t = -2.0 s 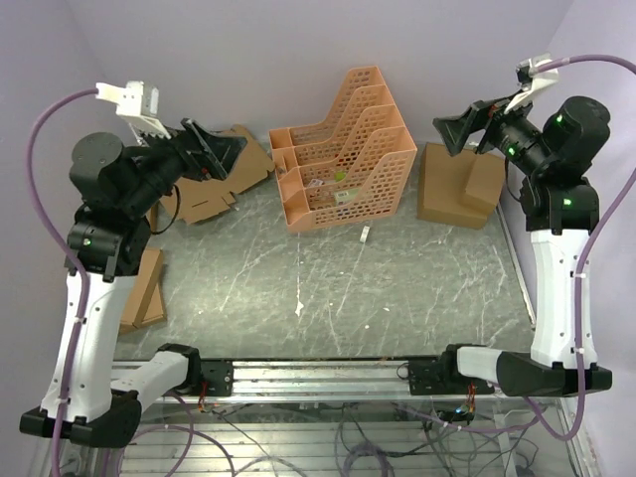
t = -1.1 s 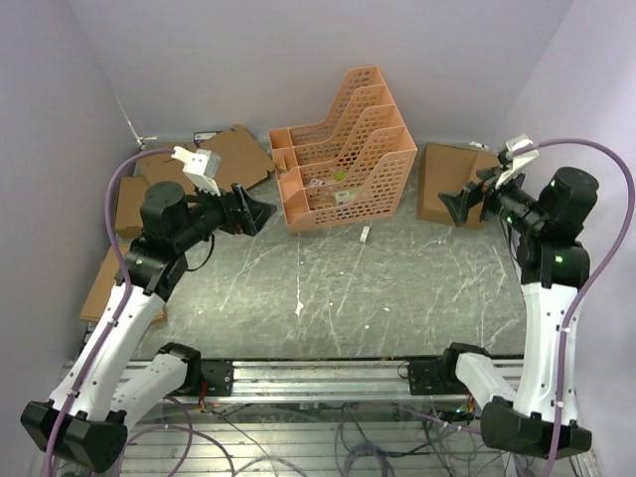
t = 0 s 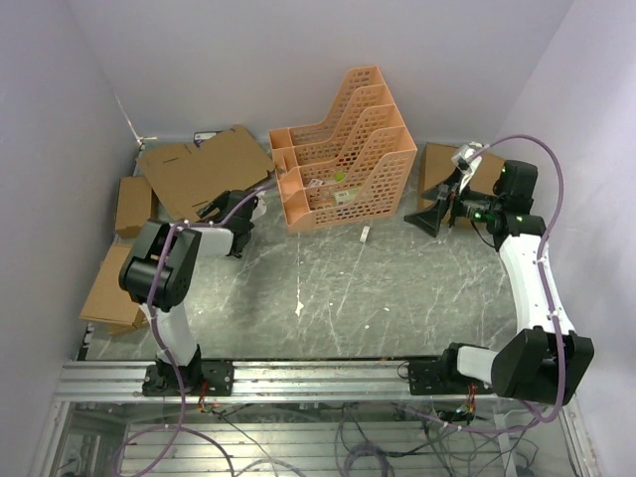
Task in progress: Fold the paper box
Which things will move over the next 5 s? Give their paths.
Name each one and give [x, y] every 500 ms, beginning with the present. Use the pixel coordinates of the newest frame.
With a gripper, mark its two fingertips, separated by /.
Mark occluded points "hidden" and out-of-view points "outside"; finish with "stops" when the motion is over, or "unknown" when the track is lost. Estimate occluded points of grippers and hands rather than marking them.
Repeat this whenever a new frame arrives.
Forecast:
flat brown cardboard box blank: [205, 173] [202, 167] [219, 133] [240, 165] [259, 205] [278, 217] [290, 223] [295, 237] [295, 238] [296, 241] [300, 253]
robot's left gripper: [200, 211]/[216, 230] [206, 214]/[206, 214] [210, 168]/[210, 168] [248, 234]/[248, 234] [288, 258]/[288, 258] [318, 269]/[318, 269] [340, 257]/[357, 260] [307, 232]/[331, 240] [242, 206]/[263, 202] [268, 197]/[278, 196] [272, 210]/[272, 210]
robot's right gripper: [405, 216]/[421, 194] [402, 224]/[417, 200] [402, 226]/[418, 200] [394, 233]/[407, 211] [392, 237]/[404, 216] [391, 237]/[405, 219] [391, 236]/[404, 219] [379, 249]/[390, 234] [367, 256]/[376, 239] stops

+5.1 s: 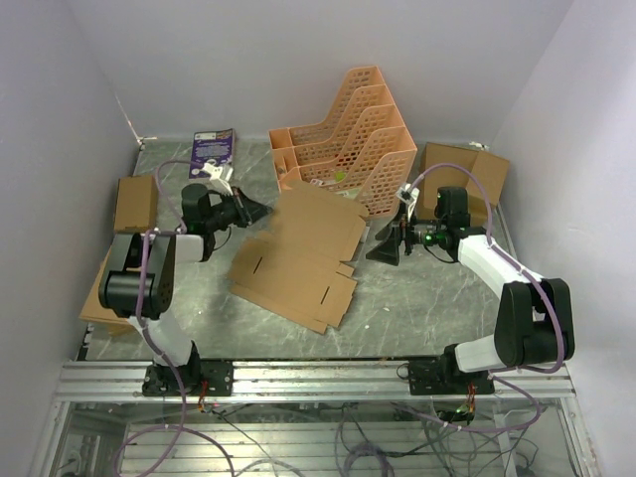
flat brown cardboard box blank: [301, 255] [301, 255] [301, 255] [313, 242] [330, 228] [345, 221] [343, 222] [341, 222] [340, 222] [342, 224] [343, 229]
robot's left gripper: [271, 210]/[271, 210] [260, 217]/[263, 218] [244, 219]/[257, 219] [243, 215]/[256, 223] [242, 198]/[255, 218] [262, 193]/[272, 216] [298, 197]/[298, 198] [293, 206]/[293, 206] [293, 209]/[293, 209] stops
robot's right gripper: [366, 255]/[375, 237] [356, 250]/[374, 244] [345, 235]/[352, 235] [357, 220]/[358, 220] [386, 176]/[387, 175] [387, 192]/[387, 191] [385, 193]/[385, 192] [396, 220]/[407, 190] [400, 219]/[404, 205] [402, 234]/[410, 204] [405, 218]/[408, 206]

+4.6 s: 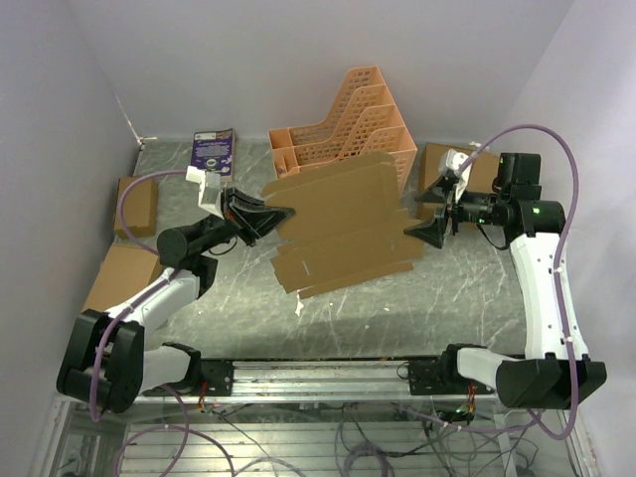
robot's right gripper: [404, 230]/[414, 199] [405, 216]/[407, 209] [403, 224]/[407, 211] [416, 207]/[417, 205] [395, 223]/[396, 219] [390, 230]/[391, 223] [388, 228]/[389, 218] [387, 228]/[388, 215] [386, 228]/[385, 216] [383, 227]/[383, 221] [384, 233]/[383, 218]

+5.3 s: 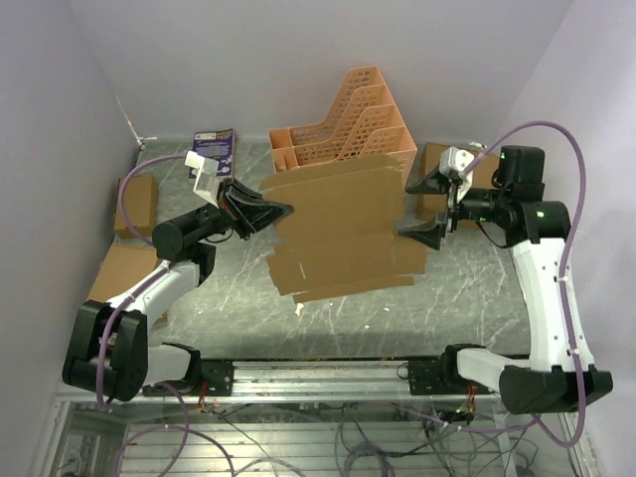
flat brown cardboard box blank: [342, 228] [323, 191] [309, 168] [306, 155] [305, 154] [307, 161] stops
robot's left gripper: [291, 207]/[291, 207] [267, 185]/[267, 185] [242, 172]/[242, 172] [233, 164]/[233, 164] [231, 169]/[231, 169] [231, 169]/[231, 169] [233, 169]/[233, 169] [236, 170]/[236, 170] [237, 168]/[237, 168] [241, 171]/[241, 171] [241, 171]/[241, 171]
robot's right gripper: [398, 230]/[405, 190] [448, 170]/[452, 167] [435, 178]/[438, 176] [423, 181]/[425, 176] [427, 188]/[427, 182] [425, 202]/[425, 195] [423, 204]/[423, 195] [422, 205]/[422, 197] [431, 186]/[435, 169] [436, 184]/[437, 182] [426, 196]/[427, 193]

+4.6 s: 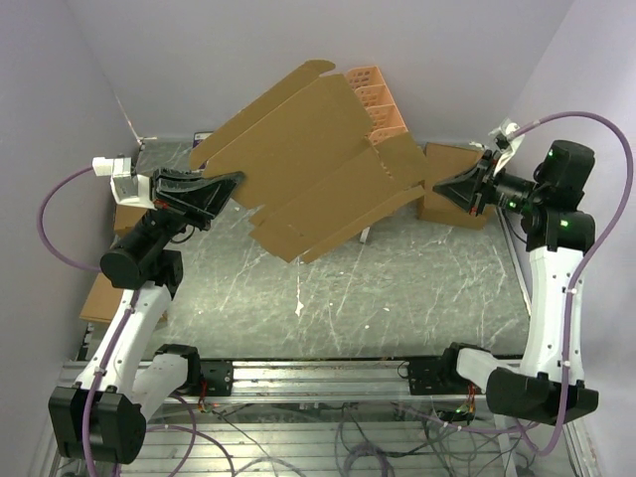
robot's right gripper: [434, 186]/[435, 184] [426, 196]/[427, 193] [421, 207]/[423, 199] [421, 203]/[423, 194] [418, 211]/[420, 203] [416, 213]/[417, 202] [412, 215]/[413, 205] [409, 216]/[409, 206] [408, 215]/[408, 207] [409, 217]/[419, 196] [438, 195]/[446, 184]

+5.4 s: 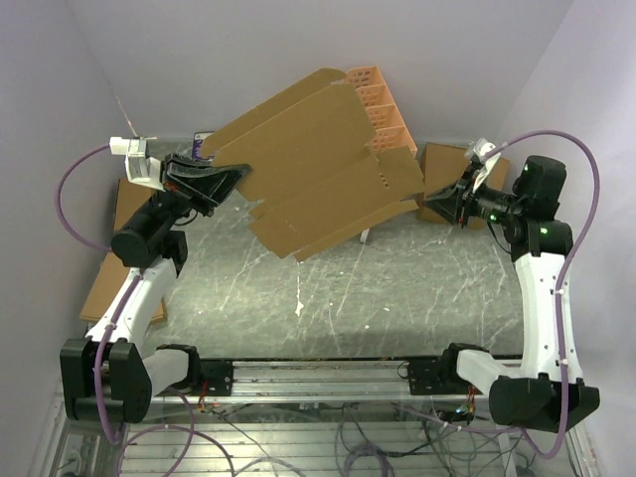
flat brown cardboard box blank: [311, 164] [313, 165] [313, 163] [312, 160] [312, 157] [310, 149] [306, 139] [302, 128] [297, 117] [294, 110] [294, 110]
robot's left gripper: [248, 165]/[248, 165] [248, 163]/[248, 163] [248, 162]/[248, 162] [247, 161]/[247, 161] [247, 159]/[247, 159] [247, 157]/[247, 157] [242, 149]/[242, 149] [224, 129]/[224, 129] [218, 125]/[218, 125] stops
robot's right gripper: [423, 200]/[426, 196] [413, 210]/[415, 203] [410, 213]/[412, 202] [405, 216]/[407, 205] [400, 219]/[401, 208] [404, 211]/[406, 201] [419, 198]/[428, 176] [431, 174]/[434, 169] [447, 137]/[441, 136] [430, 136]/[420, 133] [426, 153]/[422, 149]

